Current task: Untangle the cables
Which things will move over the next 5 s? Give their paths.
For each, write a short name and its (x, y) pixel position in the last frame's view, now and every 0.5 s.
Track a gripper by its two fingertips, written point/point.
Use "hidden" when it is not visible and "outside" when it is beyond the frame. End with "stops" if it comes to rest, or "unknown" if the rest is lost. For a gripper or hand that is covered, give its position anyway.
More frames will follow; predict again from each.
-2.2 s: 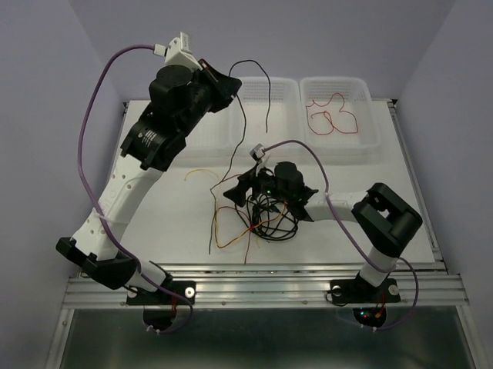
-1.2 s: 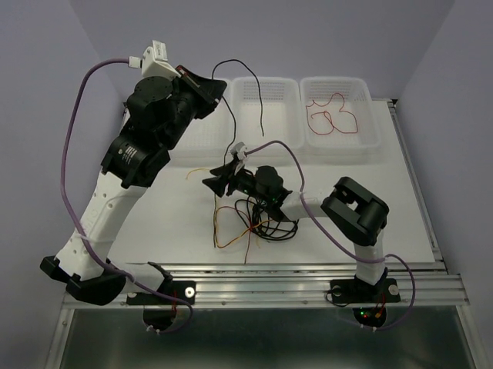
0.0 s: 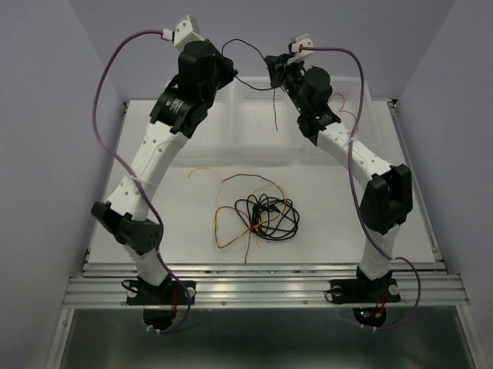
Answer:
thin black wire: (253, 77) (261, 108) (264, 110) (265, 106) (263, 104) (262, 115) (263, 126) stops
robot's left gripper: (229, 61)/(229, 61) (251, 101)/(251, 101) (252, 105)/(252, 105) (256, 97)/(256, 97) (244, 75)/(244, 75) (254, 99)/(259, 93) (250, 111)/(267, 96) (256, 107)/(282, 98) (205, 217)/(227, 205) (202, 221)/(224, 208) (208, 194)/(231, 186)
robot's right gripper: (264, 57)/(264, 57) (259, 102)/(264, 101) (266, 131)/(282, 129) (274, 129)/(292, 124) (279, 143)/(297, 135) (278, 134)/(299, 125) (285, 132)/(309, 126) (296, 146)/(321, 145) (294, 170)/(315, 169) (290, 174)/(309, 173) (290, 175)/(310, 173)

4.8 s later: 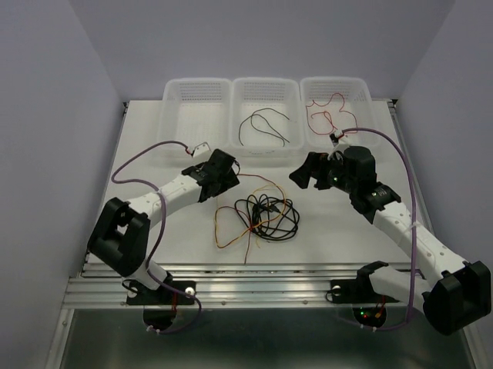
thin yellow wire: (239, 208) (239, 208) (241, 206) (245, 197) (250, 182) (253, 177) (245, 174) (223, 166) (201, 164) (206, 167) (232, 178)
thin red wire: (249, 214) (249, 214) (249, 213) (250, 204) (253, 186) (255, 180) (267, 151) (296, 121) (321, 103) (312, 104) (305, 112)
robot's left gripper: (209, 192)/(231, 182) (213, 194)/(225, 191) (215, 195)/(215, 195) (223, 139)/(223, 139) (233, 126)/(233, 126) (249, 132)/(249, 132) (220, 142)/(220, 142) (158, 142)/(158, 142) (116, 161)/(116, 161) (138, 146)/(138, 146) (181, 197)/(201, 184)
robot's right gripper: (289, 175)/(309, 173) (290, 175)/(310, 173) (292, 175)/(312, 173) (281, 184)/(296, 177) (254, 172)/(271, 152) (249, 160)/(252, 154) (292, 113)/(292, 113) (383, 57)/(383, 57) (447, 56)/(447, 56) (395, 45)/(395, 45) (350, 53)/(350, 53)

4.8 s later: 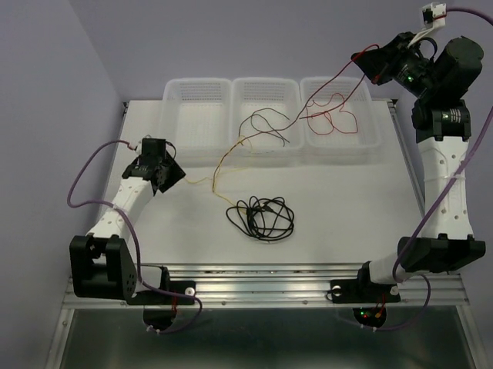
thin yellow wire: (225, 176) (246, 181) (259, 184) (260, 184) (256, 178) (247, 162) (250, 160) (256, 163) (259, 165) (258, 166) (234, 161)
thin red wire: (302, 111) (311, 116) (316, 120) (316, 121) (311, 134) (297, 160) (269, 157) (266, 160) (268, 163) (268, 164) (275, 157)
robot's left gripper: (173, 183)/(183, 175) (201, 187)/(224, 178) (259, 158)/(283, 165) (278, 153)/(294, 159) (284, 162)/(284, 162) (256, 120)/(256, 120) (250, 113)/(250, 113) (269, 128)/(269, 128) (273, 135)/(273, 135) (274, 137)/(274, 137) (223, 125)/(223, 125)
robot's right gripper: (356, 52)/(356, 52) (342, 56)/(342, 56) (338, 57)/(338, 57) (336, 57)/(336, 57) (337, 56)/(337, 56) (326, 153)/(328, 154) (304, 166)/(319, 156) (272, 167)/(283, 141) (272, 170)/(275, 138) (264, 163)/(264, 153) (285, 141)/(285, 141)

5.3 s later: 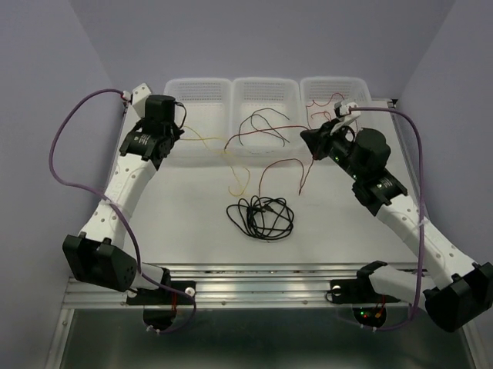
thin yellow wire: (217, 157) (180, 165) (193, 166) (197, 166) stops
thin red wire: (280, 152) (309, 139) (322, 112) (332, 91) (326, 115) (318, 144) (320, 144) (322, 144) (323, 142) (328, 131) (337, 120)
robot's left gripper: (170, 131)/(170, 131) (134, 138)/(134, 138) (151, 152)/(151, 152) (154, 151)/(154, 151) (155, 152)/(155, 152) (156, 153)/(156, 153) (157, 153)/(157, 153) stops
robot's right gripper: (303, 130)/(303, 130) (336, 93)/(336, 93) (353, 6)/(353, 6) outside (345, 47)/(345, 47) (334, 98)/(348, 101) (338, 92)/(365, 98) (304, 182)/(330, 181) (316, 188)/(319, 188) (321, 121)/(321, 121) (356, 73)/(356, 73)

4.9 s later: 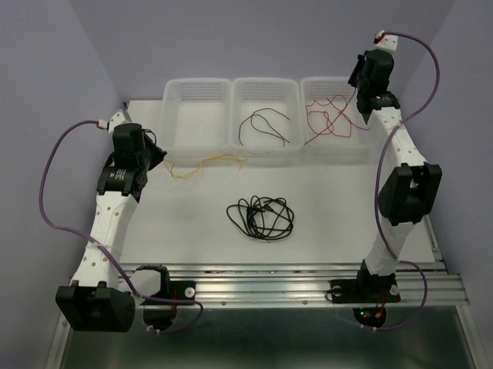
thin yellow wire: (200, 165) (200, 163) (199, 157) (177, 121) (187, 78) (201, 100) (199, 123) stops
robot's left gripper: (160, 150)/(160, 150) (159, 148)/(159, 148) (157, 137)/(157, 137) (149, 76)/(149, 76) outside (184, 50)/(184, 50) (191, 96)/(194, 95) (184, 104)/(206, 93) (201, 176)/(224, 165) (216, 211)/(238, 201) (220, 212)/(242, 201)
robot's right gripper: (358, 69)/(358, 69) (339, 97)/(340, 97) (331, 111)/(353, 115) (333, 99)/(358, 105) (321, 122)/(342, 126) (320, 131)/(341, 135) (321, 140)/(342, 144) (323, 147)/(345, 152) (280, 195)/(303, 194) (285, 206)/(299, 206) (287, 198)/(287, 198)

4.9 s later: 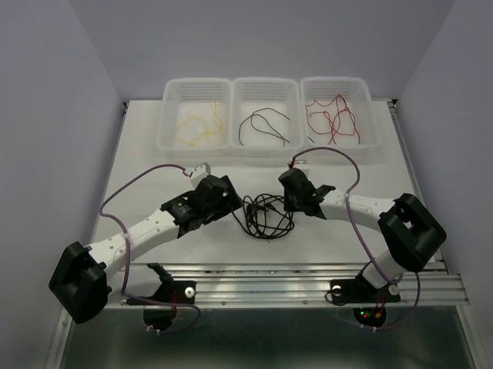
thick black cable: (263, 216) (263, 204) (272, 215) (267, 217) (264, 217) (243, 207) (243, 202) (245, 196) (250, 187) (259, 179) (280, 174)
robot's left gripper: (219, 212)/(241, 201) (227, 207)/(248, 197) (238, 203)/(257, 197) (250, 213)/(270, 210) (258, 216)/(259, 215) (234, 195)/(236, 194) (236, 190)/(238, 189) (238, 191)/(240, 190) (239, 191)/(241, 190) (224, 208)/(226, 207) (202, 211)/(204, 210)
robot's right gripper: (289, 202)/(289, 202) (282, 181)/(282, 181) (278, 173)/(279, 173) (280, 169)/(280, 169) (285, 169)/(285, 169) (280, 186)/(298, 184) (271, 217)/(290, 203) (261, 228)/(274, 210) (263, 212)/(263, 212) (312, 145)/(312, 145) (362, 125)/(362, 125)

